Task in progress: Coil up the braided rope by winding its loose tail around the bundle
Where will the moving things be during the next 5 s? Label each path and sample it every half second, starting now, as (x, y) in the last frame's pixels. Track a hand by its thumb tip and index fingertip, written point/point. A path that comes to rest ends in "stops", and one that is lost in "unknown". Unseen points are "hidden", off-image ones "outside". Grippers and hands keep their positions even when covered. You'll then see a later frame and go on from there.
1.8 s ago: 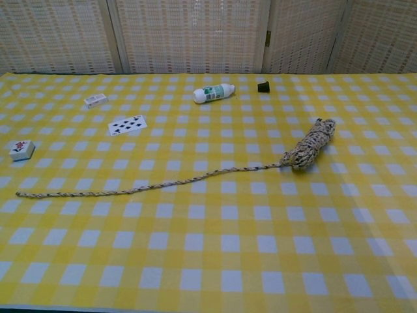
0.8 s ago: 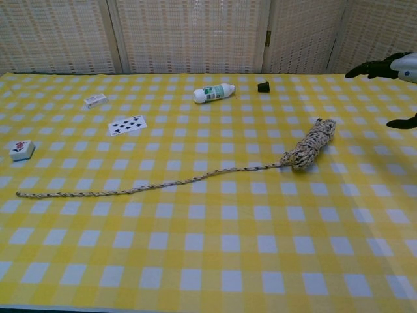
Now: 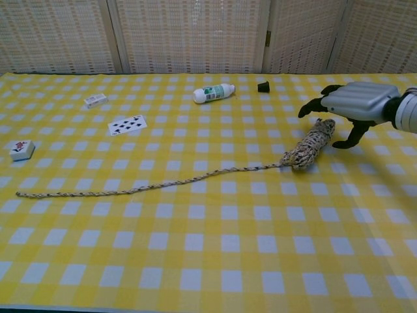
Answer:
braided rope bundle: (301, 151) (302, 151) (305, 151) (299, 145) (301, 128) (304, 120) (306, 124) (308, 127) (309, 130) (306, 127) (280, 134)
left robot hand: outside outside outside outside (20, 161)/(38, 132) (44, 189)/(54, 168) (51, 197)/(57, 182) (54, 198)/(58, 188) (56, 198)/(58, 192) (58, 187)/(59, 182) (80, 141)/(81, 135)
right robot hand: (333, 145)/(300, 117) (326, 148)/(304, 130) (328, 149)/(315, 134) (325, 144)/(313, 129) (324, 129)/(313, 114) (329, 121)/(318, 105) (329, 126)/(318, 109) (331, 130)/(320, 113) (332, 132)/(321, 116) (329, 130)/(318, 113) (303, 139)/(292, 120)

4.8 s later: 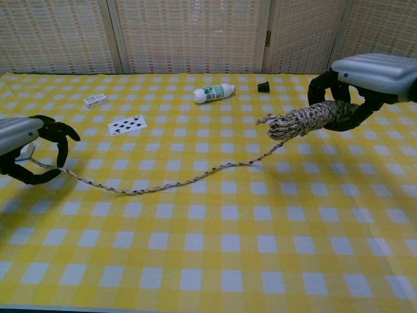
braided rope bundle: (302, 121) (247, 153) (202, 155) (192, 113) (225, 62) (258, 37) (260, 47) (227, 81) (194, 124) (170, 134) (180, 95)
left robot hand: (59, 171)/(60, 166) (111, 95)/(112, 90) (162, 61)/(162, 55) (167, 67)/(167, 61) (118, 89)/(118, 83) (80, 112)/(80, 106) (82, 98)/(82, 93) (119, 76)/(119, 71) (172, 70)/(173, 65) (200, 73)/(203, 67) (178, 72)/(180, 67)
right robot hand: (324, 126)/(314, 108) (272, 160)/(260, 138) (224, 170)/(216, 144) (200, 133)/(206, 107) (221, 74)/(237, 53) (250, 42)/(268, 21) (257, 67)/(271, 33) (236, 114)/(241, 69) (208, 153)/(209, 113) (177, 158)/(187, 132) (177, 116)/(195, 103)

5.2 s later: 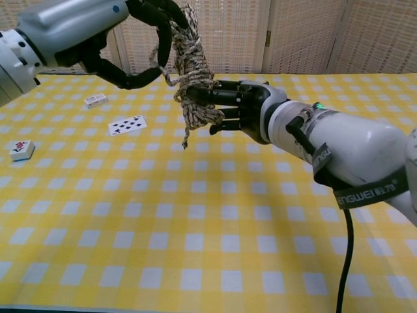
braided rope bundle: (194, 73) (232, 38) (244, 27) (222, 37) (185, 70) (171, 113) (156, 120) (158, 99) (175, 74) (189, 53) (225, 31)
left robot hand: (160, 70)/(162, 65) (108, 81)/(108, 76) (94, 84)/(95, 79) (111, 85)/(113, 80) (132, 81)/(135, 76) (148, 74)/(151, 71) (165, 75)/(168, 72) (171, 81)/(174, 78) (164, 79)/(167, 76) (152, 81)/(161, 67) (121, 86)/(134, 63)
right robot hand: (187, 93)/(206, 83) (223, 48)/(242, 43) (236, 32)/(256, 19) (225, 50)/(240, 22) (207, 92)/(208, 53) (192, 127)/(192, 93) (169, 134)/(180, 106) (163, 111)/(179, 94) (171, 83)/(190, 75) (186, 63)/(209, 54) (220, 39)/(245, 24)

